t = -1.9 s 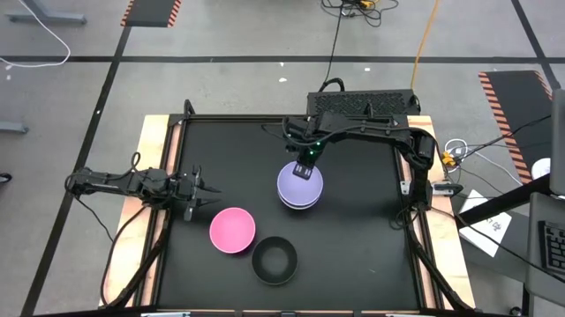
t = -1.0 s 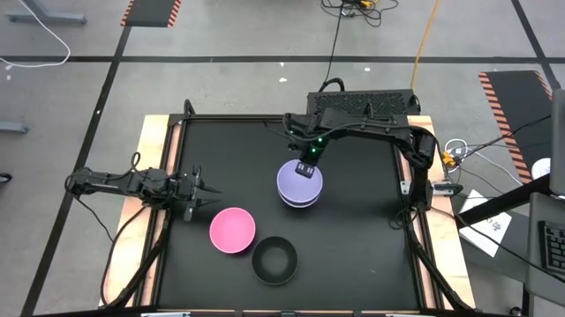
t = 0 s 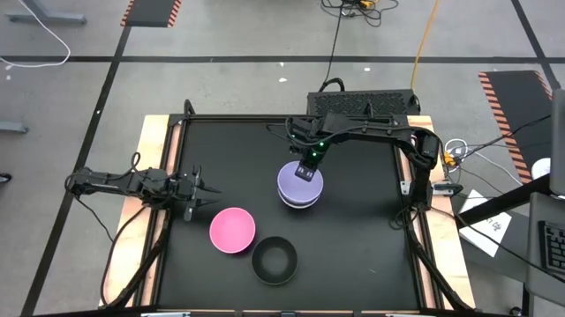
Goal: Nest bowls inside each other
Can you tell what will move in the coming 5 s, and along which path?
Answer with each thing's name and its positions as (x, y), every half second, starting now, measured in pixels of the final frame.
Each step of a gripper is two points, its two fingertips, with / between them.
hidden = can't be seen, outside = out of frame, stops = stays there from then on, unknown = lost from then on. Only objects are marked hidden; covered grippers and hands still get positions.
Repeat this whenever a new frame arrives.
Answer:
right gripper: (302, 172)/(305, 164) (301, 172)/(305, 162) (300, 171)/(304, 160) (301, 169)/(305, 159) (303, 168)/(308, 158) (308, 173)/(313, 162) (307, 171)/(313, 160) (307, 171)/(313, 160) (308, 172)/(313, 161) (303, 169)/(308, 158) (313, 166)/(314, 156)

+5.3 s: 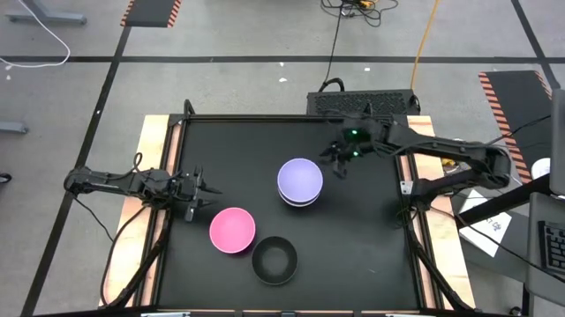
left gripper: (219, 201)/(222, 193) (219, 201)/(222, 193) (219, 201)/(222, 193) (219, 201)/(222, 193) (219, 201)/(222, 193) (218, 201)/(221, 193) (226, 209)/(228, 201) (229, 214)/(232, 205) (229, 216)/(232, 207) (225, 217)/(228, 208) (221, 221)/(221, 214)
right gripper: (320, 164)/(318, 155) (331, 180)/(330, 173) (344, 186)/(342, 180) (352, 198)/(350, 192) (358, 211)/(355, 206) (358, 213)/(355, 208) (358, 217)/(356, 212) stops

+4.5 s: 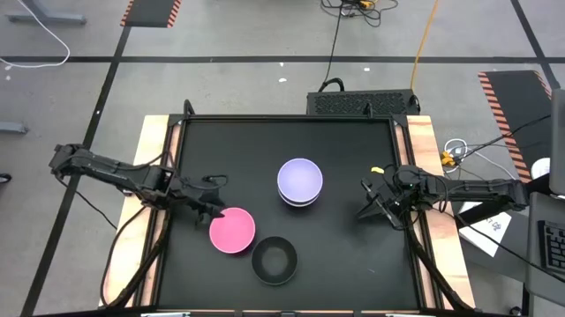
pink bowl: (232, 230) (232, 230) (232, 230) (230, 229) (228, 229) (238, 225) (249, 210) (261, 195) (277, 185) (284, 175) (285, 168)
left gripper: (225, 217)/(228, 208) (221, 221)/(221, 214) (217, 225)/(214, 219) (222, 219)/(219, 215) (227, 213)/(225, 210) (241, 206)/(241, 204) (251, 190)/(251, 187) (262, 173)/(262, 170) (280, 163)/(280, 161) (286, 154)/(286, 151) (286, 148)/(286, 145)

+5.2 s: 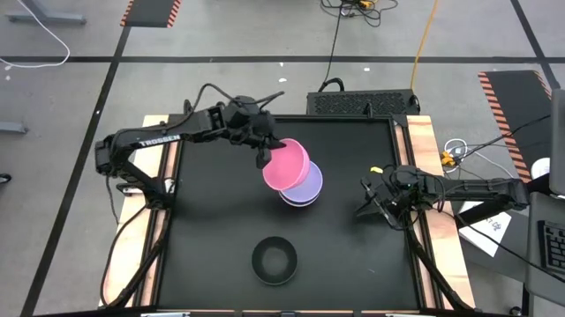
pink bowl: (286, 165) (298, 162) (298, 162) (298, 169) (298, 172) (300, 176) (300, 180) stops
left gripper: (287, 145)/(287, 143) (299, 144)/(298, 142) (294, 146)/(293, 144) (292, 154)/(291, 151) (292, 156)/(291, 153) (294, 161)/(293, 158) (294, 165)/(293, 162) (295, 170)/(294, 167) (296, 173)/(295, 171) stops

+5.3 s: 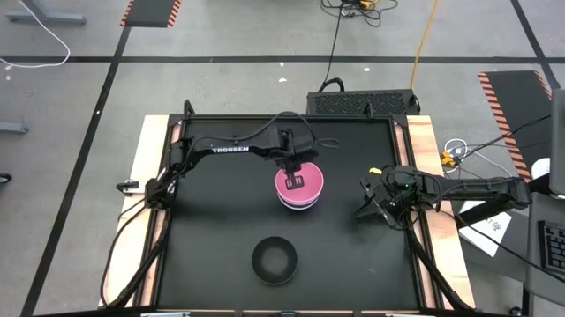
left gripper: (291, 175)/(290, 173) (291, 176)/(290, 173) (292, 176)/(291, 173) (293, 179)/(291, 173) (293, 180)/(291, 172) (293, 179)/(291, 171) (294, 176)/(292, 167) (295, 170)/(293, 161) (295, 174)/(294, 166) stops

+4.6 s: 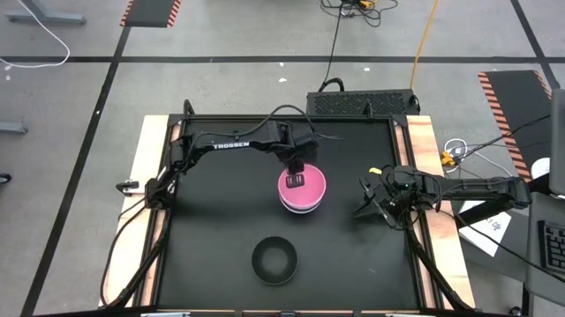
left gripper: (294, 176)/(292, 167) (294, 179)/(292, 166) (294, 182)/(292, 168) (295, 183)/(293, 169) (296, 184)/(294, 170) (296, 185)/(294, 171) (296, 186)/(294, 172) (296, 187)/(295, 173) (299, 185)/(297, 171) (298, 180)/(296, 166) (294, 175)/(292, 162)
right gripper: (354, 217)/(352, 213) (354, 217)/(352, 213) (357, 213)/(354, 209) (348, 208)/(345, 203) (339, 203)/(336, 197) (330, 202)/(327, 196) (323, 202)/(320, 196) (323, 202)/(320, 197) (322, 201)/(319, 196) stops

